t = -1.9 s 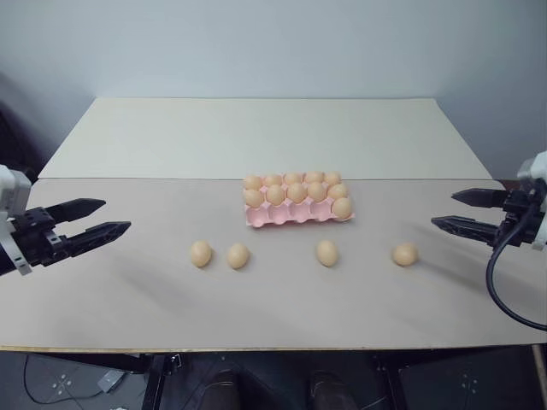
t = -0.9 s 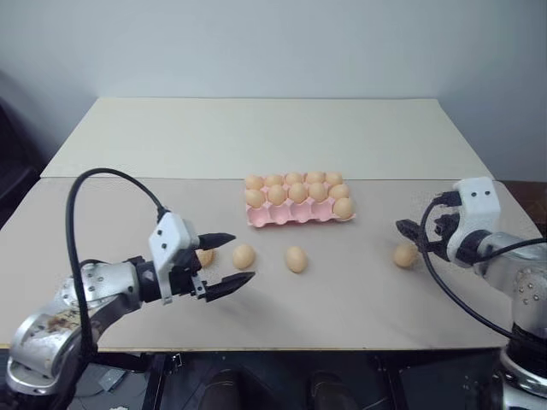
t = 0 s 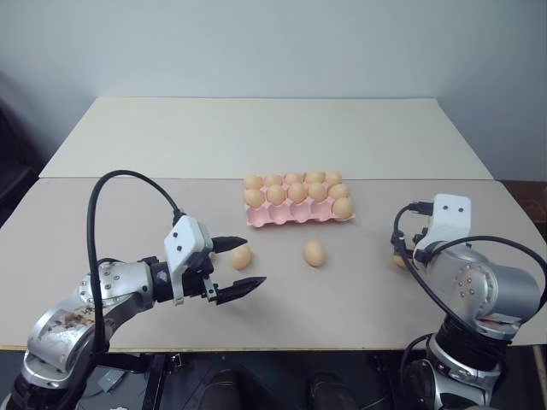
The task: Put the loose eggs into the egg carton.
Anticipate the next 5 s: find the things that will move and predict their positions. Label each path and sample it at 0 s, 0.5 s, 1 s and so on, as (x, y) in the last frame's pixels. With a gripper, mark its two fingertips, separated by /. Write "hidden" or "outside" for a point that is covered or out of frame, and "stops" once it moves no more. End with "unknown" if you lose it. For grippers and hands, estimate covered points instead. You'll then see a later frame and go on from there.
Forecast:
brown egg: (405, 255) (408, 255) (371, 219) (331, 196) (313, 197) (304, 206) (299, 211) stops
left gripper: (248, 241)/(267, 278) (247, 241)/(265, 278) (238, 230)/(262, 261) (232, 223)/(260, 251) (228, 227)/(257, 254) (227, 227)/(256, 255) (228, 225)/(256, 254) (215, 229)/(238, 259) (201, 231)/(222, 262) (201, 235)/(221, 267) (203, 239)/(224, 271)
right gripper: (425, 235)/(392, 240) (417, 249)/(393, 255) (382, 215)/(356, 221) (343, 194)/(317, 199) (326, 192)/(302, 198) (329, 185)/(298, 192) (334, 183)/(300, 189) (366, 205)/(340, 224) (412, 212)/(393, 241) (373, 217)/(349, 241) (338, 229)/(310, 247)

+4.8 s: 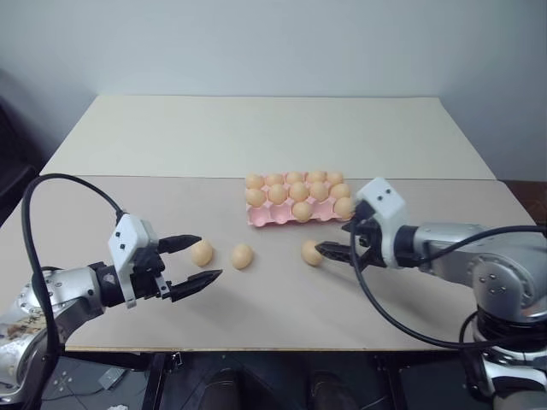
brown egg: (312, 252) (311, 251) (313, 250) (317, 229) (319, 184) (319, 198) (321, 208) stops
left gripper: (202, 237)/(223, 270) (204, 240)/(225, 272) (205, 241)/(226, 272) (204, 237)/(226, 268) (205, 229)/(229, 258) (205, 232)/(231, 261) (192, 232)/(218, 259) (160, 235)/(186, 259) (152, 238)/(179, 258) (179, 240)/(211, 254) (191, 246)/(226, 254)
right gripper: (341, 227)/(315, 247) (333, 231)/(304, 247) (328, 236)/(301, 249) (328, 222)/(306, 231) (331, 180)/(306, 186) (331, 189)/(305, 197) (344, 193)/(317, 209) (373, 190)/(355, 222) (385, 184)/(373, 223) (381, 187)/(369, 225) (379, 188)/(368, 227)

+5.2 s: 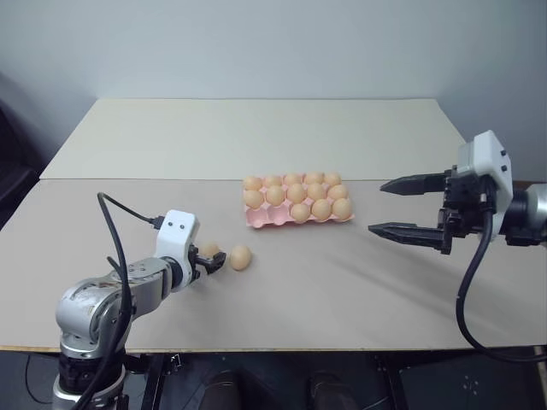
brown egg: (209, 255) (206, 253) (222, 239) (263, 204) (285, 201) (285, 209) stops
left gripper: (192, 248)/(227, 254) (194, 249)/(219, 254) (210, 236)/(232, 240) (252, 204)/(274, 207) (275, 201)/(296, 205) (272, 204)/(301, 212) (239, 186)/(269, 198) (176, 197)/(199, 220) (145, 223)/(161, 250) (179, 231)/(203, 251) (213, 238)/(245, 252)
right gripper: (379, 189)/(368, 227) (378, 188)/(365, 227) (377, 190)/(363, 229) (375, 194)/(362, 233) (377, 196)/(362, 236) (380, 199)/(364, 239) (377, 202)/(362, 242) (372, 205)/(359, 244) stops

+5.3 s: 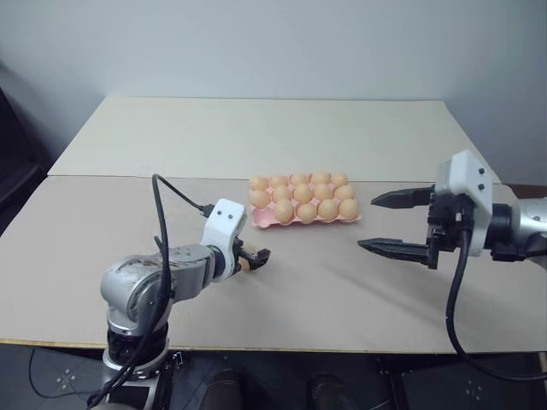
brown egg: (247, 258) (246, 257) (246, 257) (246, 256) (254, 231) (263, 208) (265, 212) stops
left gripper: (234, 242)/(270, 252) (234, 250)/(270, 258) (234, 251)/(269, 259) (236, 251)/(260, 255) (244, 230)/(266, 234) (253, 209)/(276, 213) (255, 208)/(279, 211) (253, 206)/(277, 209) (233, 200)/(258, 208) (177, 199)/(198, 214) (124, 208)/(143, 222)
right gripper: (370, 202)/(357, 243) (372, 204)/(360, 245) (376, 206)/(363, 247) (376, 206)/(363, 248) (376, 205)/(363, 247) (376, 204)/(363, 246) (377, 203)/(363, 246) (376, 203)/(362, 246) (378, 200)/(364, 239) (420, 190)/(400, 223) (477, 185)/(450, 213)

